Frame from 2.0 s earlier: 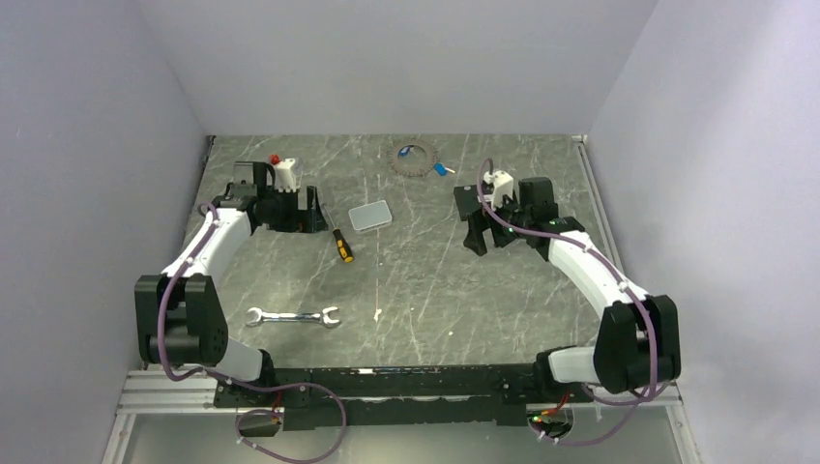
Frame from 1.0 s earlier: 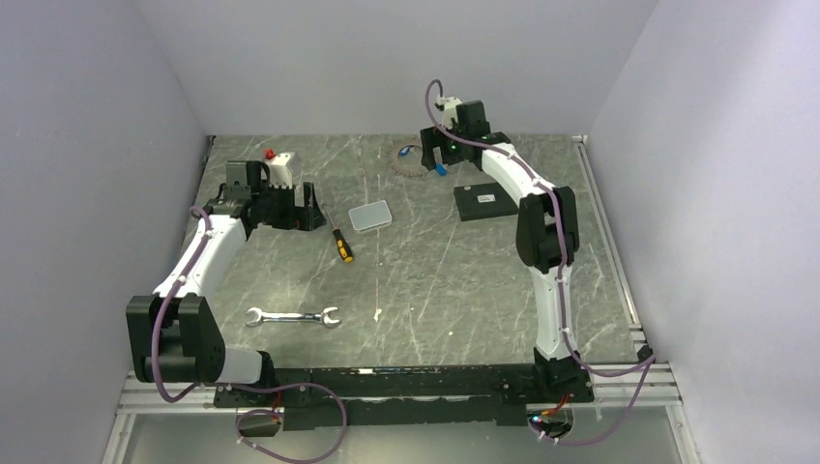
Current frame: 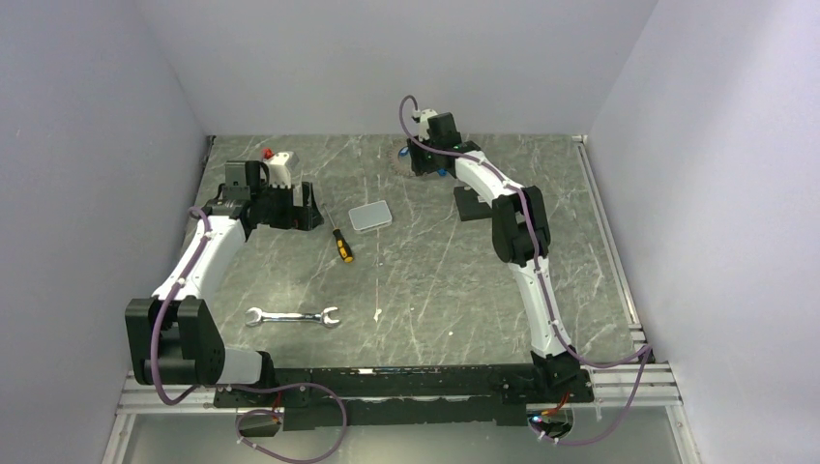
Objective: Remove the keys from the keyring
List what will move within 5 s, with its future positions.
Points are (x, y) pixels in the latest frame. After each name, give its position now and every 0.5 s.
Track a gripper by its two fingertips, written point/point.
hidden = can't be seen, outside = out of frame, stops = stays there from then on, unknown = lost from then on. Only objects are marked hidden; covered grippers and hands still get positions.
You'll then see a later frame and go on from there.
large metal keyring: (413, 158) (411, 159) (408, 159) (414, 168) (424, 187) (423, 185) (417, 196) (416, 201) (403, 217) (394, 221) (400, 237)
key with blue head: (405, 151) (403, 151) (401, 153) (405, 163) (421, 190) (413, 208) (405, 225) (400, 234) (392, 249) (385, 256) (394, 267)
key with blue tag: (442, 169) hidden hidden hidden (427, 186) (445, 186) (441, 197) (429, 210) (396, 248) (393, 255) (424, 261)
robot's left gripper: (292, 217)/(322, 220) (292, 217)/(322, 220) (292, 217)/(323, 220) (294, 217)/(324, 220) (297, 213)/(326, 218) (332, 188)/(356, 205) (387, 203)/(403, 228) (404, 211)/(407, 215) (389, 225)/(390, 226) (377, 229)/(377, 231) (383, 244)/(383, 246)
robot's right gripper: (413, 169)/(426, 165) (416, 175)/(427, 171) (425, 175)/(425, 175) (429, 164)/(429, 164) (437, 171)/(437, 171) (439, 170)/(439, 169) (435, 179)/(435, 179) (433, 185)/(433, 185) (426, 201)/(444, 194) (436, 233)/(442, 206) (427, 247)/(426, 220)

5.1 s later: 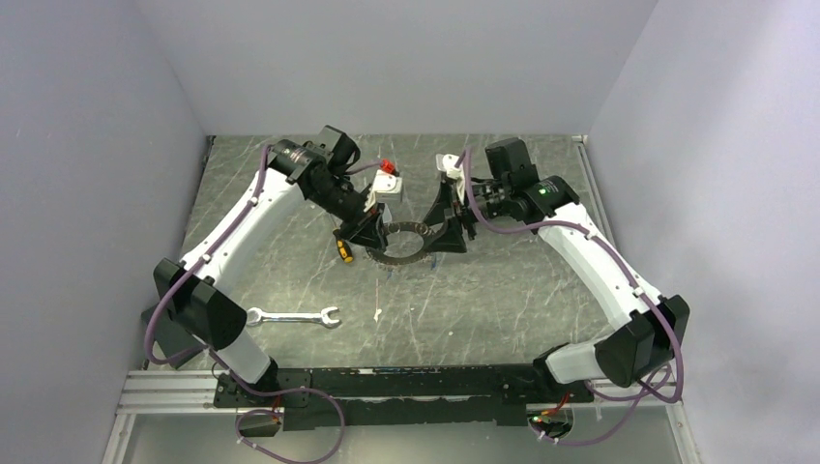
large metal keyring: (401, 242) (398, 247) (399, 236) (408, 199) (415, 160) (424, 150) (436, 146) (445, 142) (447, 139) (446, 135) (444, 132)
key with blue head: (397, 270) (395, 277) (390, 264) (389, 229) (393, 202) hidden hidden hidden hidden (438, 168) hidden
key with blue tag: (433, 263) (398, 277) (406, 264) (427, 230) (429, 204) (432, 191) hidden hidden hidden hidden hidden
robot's left gripper: (386, 247)/(385, 249) (385, 252)/(385, 254) (379, 211)/(383, 236) (352, 163)/(375, 191) (359, 172)/(383, 200) (397, 184)/(418, 205) (415, 178)/(434, 191) (422, 170)/(440, 180) (430, 166)/(446, 181) (421, 163)/(438, 179) (427, 155)/(439, 165)
robot's right gripper: (423, 249)/(421, 225) (413, 251)/(413, 250) (409, 247)/(409, 246) (420, 194)/(421, 194) (423, 163)/(424, 164) (426, 150)/(427, 151) (435, 144)/(435, 146) (442, 140)/(442, 142) (447, 135)/(447, 137) (438, 135)/(438, 137) (438, 130)/(438, 132)

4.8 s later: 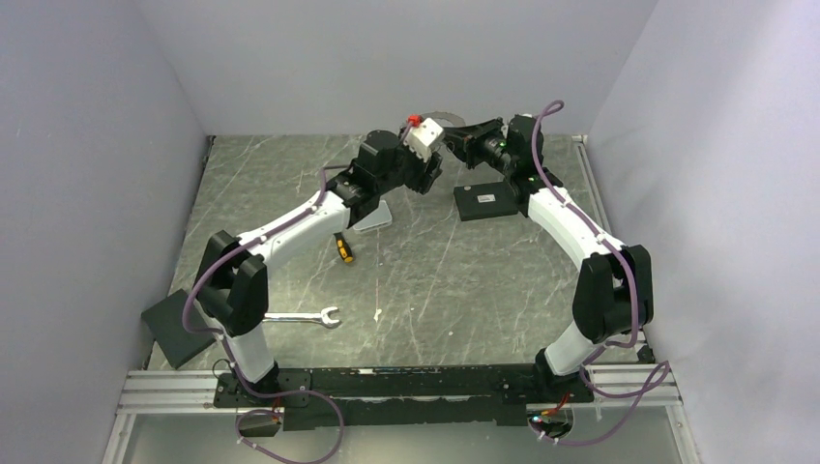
large metal keyring: (445, 132) (443, 131) (438, 136) (431, 153) (419, 171) (405, 191) (403, 205) (405, 208) (405, 208) (405, 210) (403, 202)
key with blue head: hidden hidden (427, 160) (420, 178) (406, 180) (397, 195) (394, 207) (394, 213) (395, 214) (397, 213) (404, 210)
robot's left gripper: (426, 156)/(442, 170) (429, 155)/(432, 158) (428, 166)/(428, 166) (420, 185)/(420, 185) (409, 186)/(409, 186) (396, 201)/(396, 201) (391, 215)/(391, 215) (395, 220)/(395, 220) stops
robot's right gripper: (438, 131)/(438, 133) (439, 131)/(439, 132) (437, 135)/(437, 137) (429, 146)/(429, 150) (426, 156)/(428, 175) (432, 165)/(437, 188) (438, 197)/(447, 184) (416, 230)/(425, 201) (415, 223)/(420, 210) (417, 216)/(418, 215) (417, 212)/(418, 211)

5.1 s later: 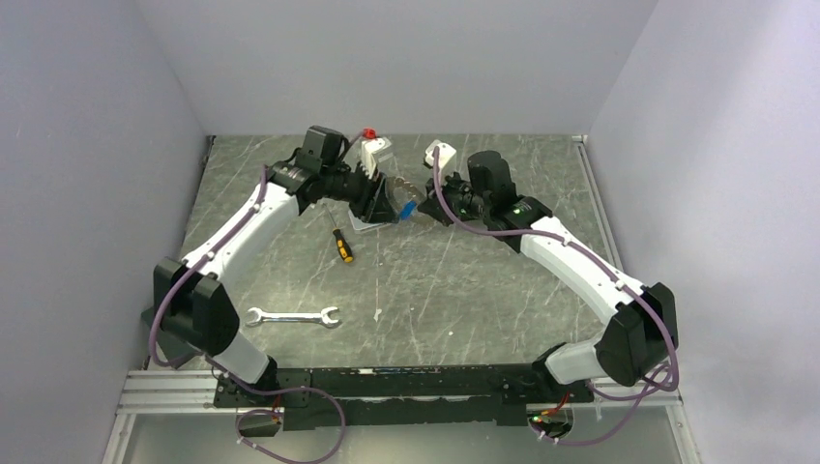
large metal keyring: (402, 197) (401, 180) (401, 179) (401, 181) (401, 183) (401, 185) (401, 187) (397, 200) (395, 218) (401, 234) (389, 251)
key with blue head: (407, 209) (411, 190) (405, 191) (403, 194) (404, 190) (398, 194) (396, 196) (385, 205) (374, 214) (368, 219) (367, 225)
key with blue tag: hidden hidden hidden hidden hidden hidden hidden hidden (373, 232) (396, 254) (415, 267)
robot's left gripper: (393, 211)/(399, 219) (388, 187)/(399, 204) (395, 178)/(407, 199) (399, 183)/(404, 191) (395, 177)/(403, 187) (398, 179)/(404, 186) (400, 181)/(404, 186) (397, 198)/(397, 198) (391, 203)/(391, 203) (383, 212)/(383, 212) (382, 223)/(382, 223)
robot's right gripper: (419, 206)/(420, 205) (415, 188)/(416, 187) (410, 191)/(411, 190) (408, 191)/(408, 190) (406, 191)/(407, 190) (405, 191)/(405, 190) (403, 192)/(404, 191) (407, 206)/(408, 205) (402, 217)/(403, 216) (410, 221)/(420, 206) (425, 234)/(433, 209)

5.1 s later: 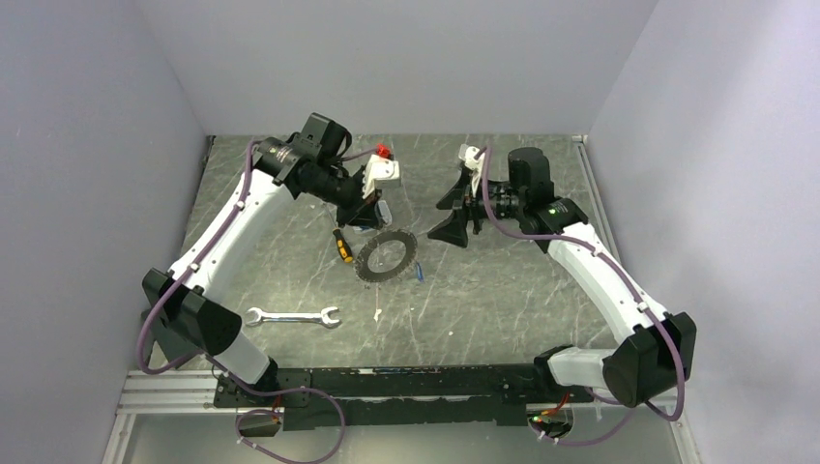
key with blue head: (366, 227) (371, 231) (364, 233) (368, 235) (373, 240) (377, 244) (378, 240) stops
key with blue tag: (419, 270) (404, 267) (414, 255) (412, 257) (412, 252) (409, 261) (408, 258) (407, 255) (405, 252) stops
robot's left gripper: (382, 226)/(382, 226) (385, 238)/(385, 238) (380, 234)/(380, 234) (386, 233)/(386, 233) (393, 241)/(393, 241) (394, 242)/(394, 242) (394, 237)/(394, 237) (393, 234)/(393, 234) stops
robot's right gripper: (428, 233)/(436, 206) (426, 201)/(442, 170) (427, 210)/(441, 180) (427, 232)/(432, 206) (417, 240)/(418, 220) (418, 242)/(419, 221) (417, 238)/(418, 223) (411, 239)/(412, 226) (398, 236)/(402, 222) (390, 229)/(394, 217) (391, 228)/(395, 217)

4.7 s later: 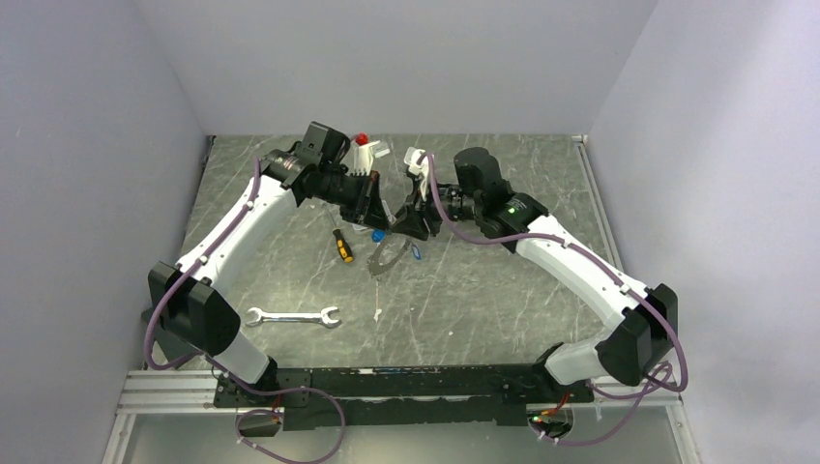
large metal keyring: (389, 251) (384, 251) (396, 252) (391, 255) (389, 251) (388, 254) (391, 255) (394, 261) (397, 262) (394, 267) (391, 270)
key with blue head: (378, 235) (377, 235) (377, 236) (372, 236) (372, 237) (372, 239) (372, 245) (373, 248) stops
key with blue tag: (415, 251) (396, 242) (383, 247) (395, 243) (409, 240) (405, 246) (403, 241) (383, 254) (381, 256) (395, 253) (409, 258)
robot's left gripper: (391, 230)/(391, 230) (391, 231)/(391, 231) (392, 231)/(392, 231) (386, 230)/(386, 230) (385, 231)/(385, 231) (385, 233)/(385, 233) (387, 240)/(387, 240) (387, 242)/(387, 242) stops
robot's right gripper: (390, 228)/(395, 216) (393, 226)/(396, 217) (394, 226)/(396, 219) (396, 223)/(396, 223) (396, 222)/(396, 222) (395, 223)/(396, 223) (394, 226)/(394, 226) (393, 231)/(393, 231) (395, 239)/(395, 239) stops

